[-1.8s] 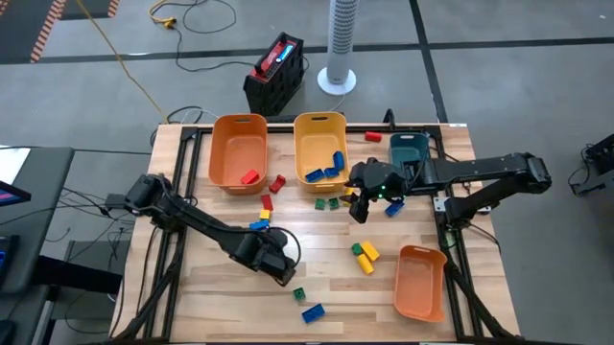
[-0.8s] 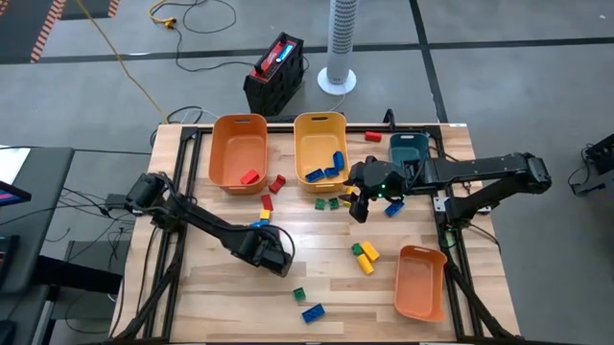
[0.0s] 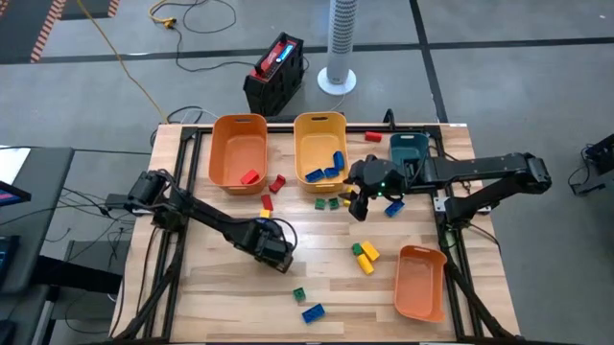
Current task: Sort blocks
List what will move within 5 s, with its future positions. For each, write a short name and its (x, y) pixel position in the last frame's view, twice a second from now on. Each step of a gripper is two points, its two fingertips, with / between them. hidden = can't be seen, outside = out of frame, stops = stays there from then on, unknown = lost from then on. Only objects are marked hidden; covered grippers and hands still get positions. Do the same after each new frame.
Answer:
small green brick: hidden hidden hidden hidden (303, 154) (303, 155) (304, 157) (304, 158) (307, 157) (349, 150) (380, 138)
robot's left gripper: (268, 255)/(275, 259) (271, 228)/(278, 231) (257, 174)/(263, 175) (304, 160)/(307, 162) (307, 146)/(306, 147) (307, 148)/(305, 148) (307, 150)/(305, 151) (307, 151)/(307, 152) (305, 147)/(306, 151) (281, 145)/(289, 151) (281, 153)/(289, 161)
robot's right gripper: (338, 196)/(344, 183) (339, 193)/(344, 181) (336, 193)/(341, 181) (322, 184)/(325, 167) (319, 174)/(323, 148) (302, 168)/(307, 140) (294, 165)/(298, 141) (296, 163)/(297, 152) (300, 165)/(301, 153) (343, 158)/(346, 148) (374, 144)/(379, 136)

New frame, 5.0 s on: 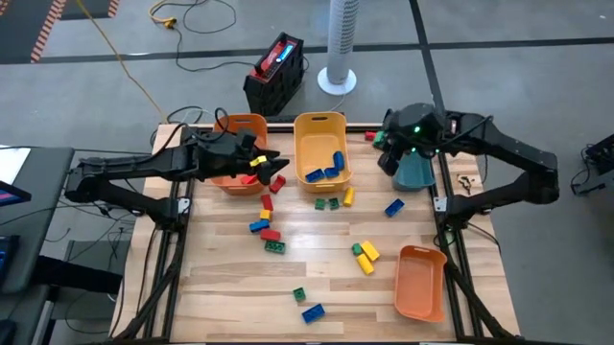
small green brick: (380, 138) hidden hidden hidden hidden hidden (397, 163) stops
robot's left gripper: (281, 153)/(289, 161) (281, 158)/(290, 165) (281, 158)/(290, 166) (282, 161)/(290, 169) (283, 165)/(291, 173) (282, 164)/(290, 173) (282, 163)/(290, 172) (281, 173)/(288, 183) (280, 174)/(287, 184) (279, 175)/(286, 185) (273, 174)/(279, 184)
robot's right gripper: (374, 144)/(379, 136) (408, 151)/(416, 149) (405, 160)/(413, 158) (397, 164)/(405, 162) (392, 167)/(405, 163) (392, 171)/(403, 162) (362, 150)/(370, 139) (364, 139)/(370, 128) (370, 140)/(376, 130) (370, 139)/(376, 128) (373, 145)/(378, 134)

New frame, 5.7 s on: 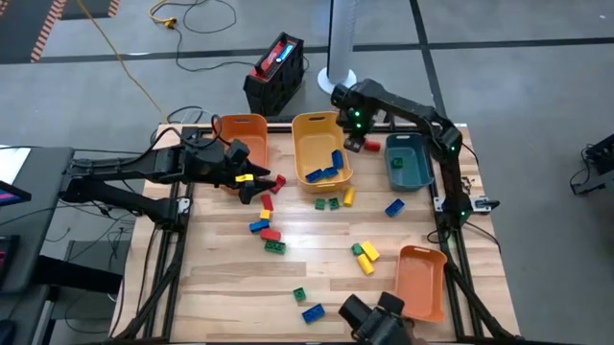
red brick: (371, 146) (370, 153) (371, 159) (372, 162) (366, 153) (352, 167) (314, 168) (298, 168) (296, 168) (295, 169) (251, 161)
robot's left gripper: (271, 172)/(277, 183) (270, 172)/(276, 183) (265, 172)/(271, 182) (264, 171)/(270, 180) (263, 170)/(269, 180) (266, 166)/(274, 174) (293, 181)/(297, 195) (299, 184)/(302, 198) (301, 180)/(303, 186) (301, 173)/(303, 179) (251, 172)/(256, 176)
robot's right gripper: (361, 144)/(366, 135) (363, 154)/(369, 143) (369, 166)/(375, 155) (373, 166)/(375, 162) (369, 156)/(373, 151) (351, 179)/(354, 174) (304, 165)/(304, 160) (292, 187)/(291, 181) (291, 187)/(291, 180) (294, 183)/(293, 171) (309, 178)/(311, 163)

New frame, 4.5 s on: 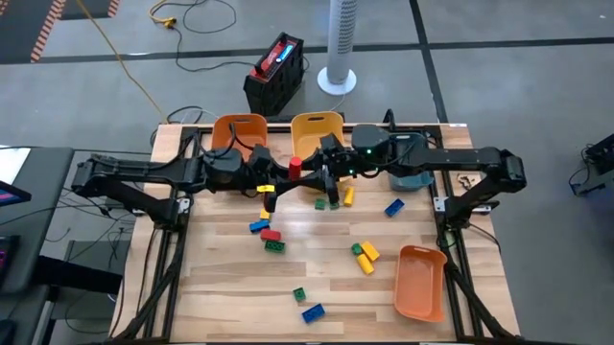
red brick: (295, 169) (251, 161) hidden hidden hidden hidden hidden (225, 182) stops
robot's left gripper: (301, 173)/(303, 179) (251, 172)/(256, 176) (220, 169)/(226, 172) (220, 178)/(226, 181) (226, 184)/(233, 187) (227, 179)/(237, 184) (241, 161)/(250, 170) (252, 201)/(260, 211) (267, 236)/(273, 249) (292, 279)/(294, 291) (292, 287)/(293, 298)
robot's right gripper: (294, 183)/(293, 171) (309, 178)/(311, 163) (306, 192)/(307, 176) (307, 199)/(308, 183) (307, 197)/(308, 181) (307, 195)/(308, 179) (311, 207)/(311, 190) (319, 229)/(319, 213) (341, 212)/(342, 196) (345, 201)/(349, 186) (344, 202)/(350, 189)

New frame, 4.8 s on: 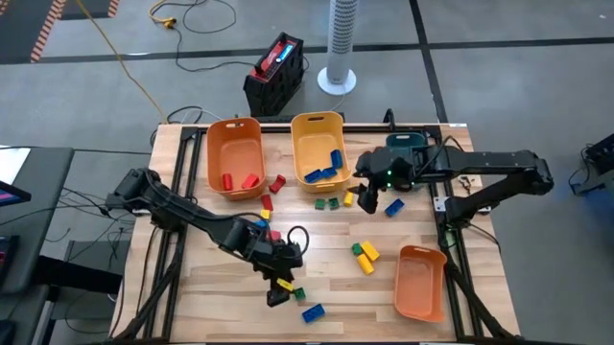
blue brick: (313, 313) (313, 313) (313, 313) (313, 313) (313, 313) (313, 313) (313, 313) (310, 310) hidden hidden (319, 155)
robot's left gripper: (293, 281)/(294, 293) (291, 286)/(292, 299) (286, 286)/(287, 299) (261, 262)/(263, 276) (257, 255)/(260, 268) (256, 254)/(259, 267) (256, 254)/(259, 266) (256, 254)/(259, 267) (254, 245)/(257, 258) (263, 221)/(267, 232) (270, 200)/(276, 209)
robot's right gripper: (348, 192)/(353, 178) (340, 240)/(343, 224) (319, 293)/(320, 274) (315, 319)/(312, 299) (314, 324)/(308, 303) (316, 327)/(309, 307) (320, 320)/(314, 302) (316, 310)/(314, 303) (319, 290)/(318, 282) (327, 247)/(326, 238) (319, 164)/(322, 156)

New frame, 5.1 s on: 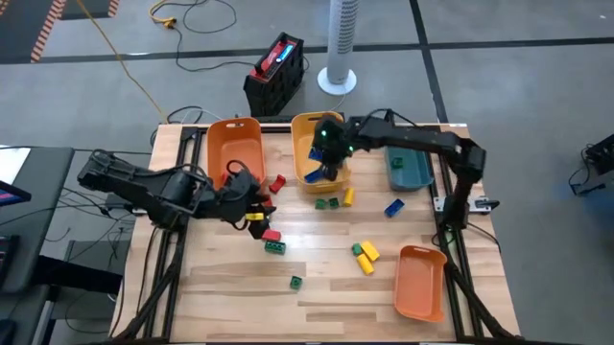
blue brick: (319, 155) (325, 168) (330, 170) stops
long green brick: (275, 247) (275, 247) (275, 247) (275, 247) hidden hidden hidden hidden (316, 214) (327, 204) (335, 197)
robot's left gripper: (270, 198)/(276, 207) (270, 202)/(276, 212) (261, 215)/(264, 225) (264, 232)/(265, 243) (282, 239)/(279, 256) (281, 240)/(278, 256) (280, 245)/(278, 254) (287, 240)/(287, 248) (313, 212)/(315, 221) (331, 197)/(333, 205) (338, 195)/(338, 204)
robot's right gripper: (321, 162)/(324, 156) (329, 167)/(335, 159) (322, 160)/(326, 149) (312, 199)/(315, 185) (314, 206)/(317, 193) (316, 216)/(319, 203) (317, 216)/(320, 204) (339, 194)/(342, 183) (355, 182)/(359, 171) (357, 184)/(360, 172) (366, 186)/(369, 174)

